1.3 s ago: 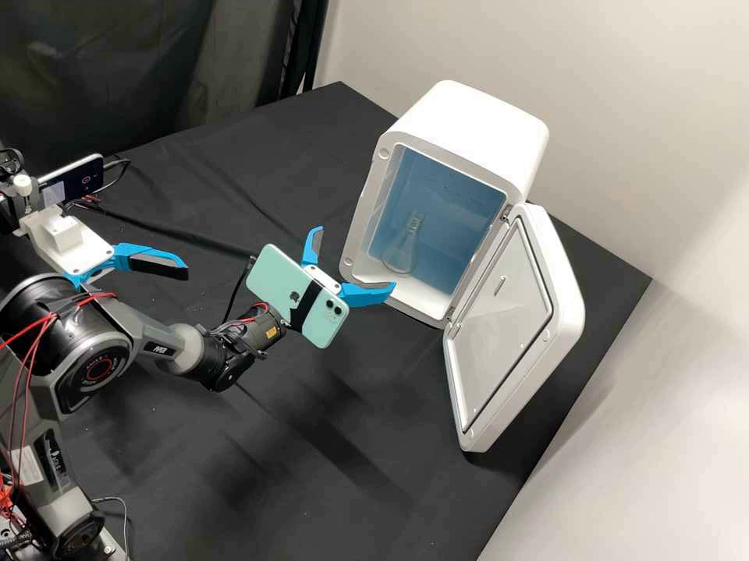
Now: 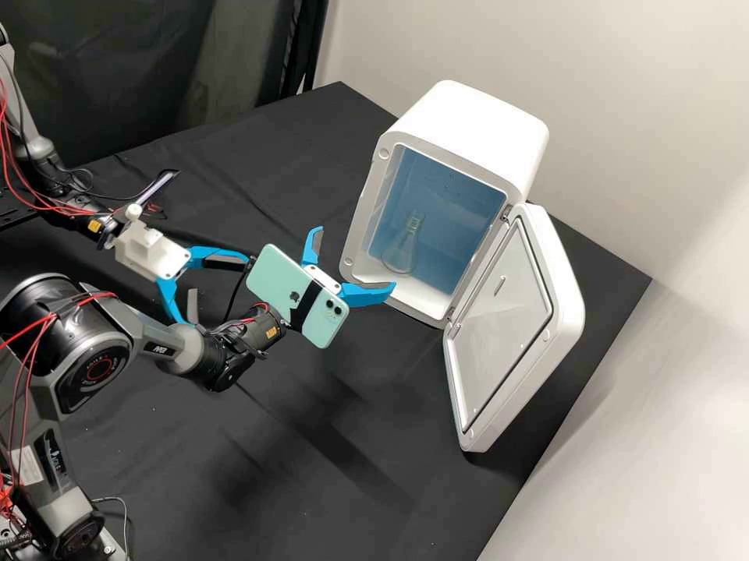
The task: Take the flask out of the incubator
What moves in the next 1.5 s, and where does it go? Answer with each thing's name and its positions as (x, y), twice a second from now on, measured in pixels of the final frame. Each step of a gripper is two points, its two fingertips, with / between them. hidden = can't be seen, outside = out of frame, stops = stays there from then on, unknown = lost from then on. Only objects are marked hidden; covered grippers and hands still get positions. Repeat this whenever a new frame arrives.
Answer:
left gripper: (249, 264)/(193, 331) (272, 235)/(230, 295) (279, 225)/(241, 283) (278, 225)/(240, 284)

